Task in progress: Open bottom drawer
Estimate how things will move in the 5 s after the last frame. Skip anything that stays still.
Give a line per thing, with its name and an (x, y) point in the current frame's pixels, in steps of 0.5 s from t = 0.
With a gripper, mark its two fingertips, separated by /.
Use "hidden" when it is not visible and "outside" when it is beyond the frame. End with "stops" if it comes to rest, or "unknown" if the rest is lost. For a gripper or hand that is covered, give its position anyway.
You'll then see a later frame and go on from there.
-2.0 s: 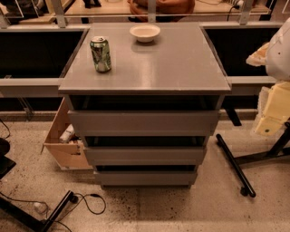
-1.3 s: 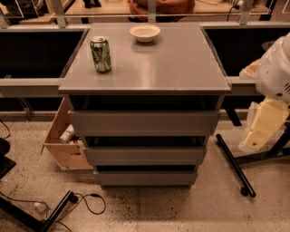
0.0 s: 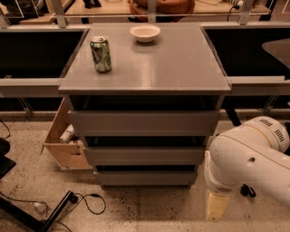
robot gripper with yellow fingers: (212, 219)/(207, 152) (202, 218)/(198, 155) (181, 219)/(179, 166) (174, 218)/(174, 171) (172, 208)/(174, 167) (172, 207)/(174, 166) (170, 202)/(172, 165) (169, 202)/(171, 168) (167, 202)/(168, 170) (165, 203)/(166, 171) (163, 202)/(164, 171)

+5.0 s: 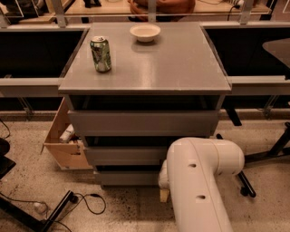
grey bottom drawer: (145, 177) (145, 177) (145, 180) (145, 182) (145, 184) (145, 186) (145, 188) (145, 190) stops
robot gripper with yellow fingers: (163, 202)/(164, 171) (162, 195)/(164, 173) (164, 191)/(165, 178) (165, 190)/(166, 183) (167, 193)/(168, 187) (168, 197)/(169, 191) (169, 203)/(170, 197) (170, 205)/(171, 199) (171, 207)/(172, 201) (171, 209)/(172, 202) (171, 215)/(172, 201)

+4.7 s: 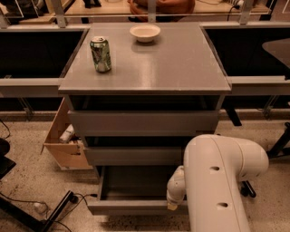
grey bottom drawer: (145, 192) (145, 192) (145, 192) (146, 194) (146, 196) (146, 197) (146, 198) (146, 199) (146, 200) stops
robot gripper with yellow fingers: (171, 209)/(172, 203) (170, 218)/(172, 200) (169, 226)/(173, 196) (170, 230)/(173, 205) (172, 227)/(173, 213) (173, 224)/(174, 216) (173, 225)/(174, 217) (174, 227)/(174, 219) (174, 228)/(174, 221) (174, 230)/(175, 223) (174, 230)/(175, 225)

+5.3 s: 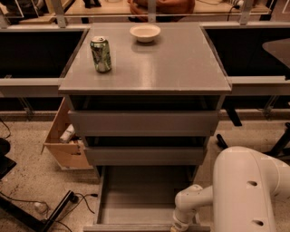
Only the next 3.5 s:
robot gripper with yellow fingers: (175, 230)/(176, 227) (175, 230)/(176, 228) (175, 230)/(176, 230) (175, 230)/(176, 228) (174, 230)/(177, 225) (178, 230)/(181, 224) (182, 230)/(185, 223) outside

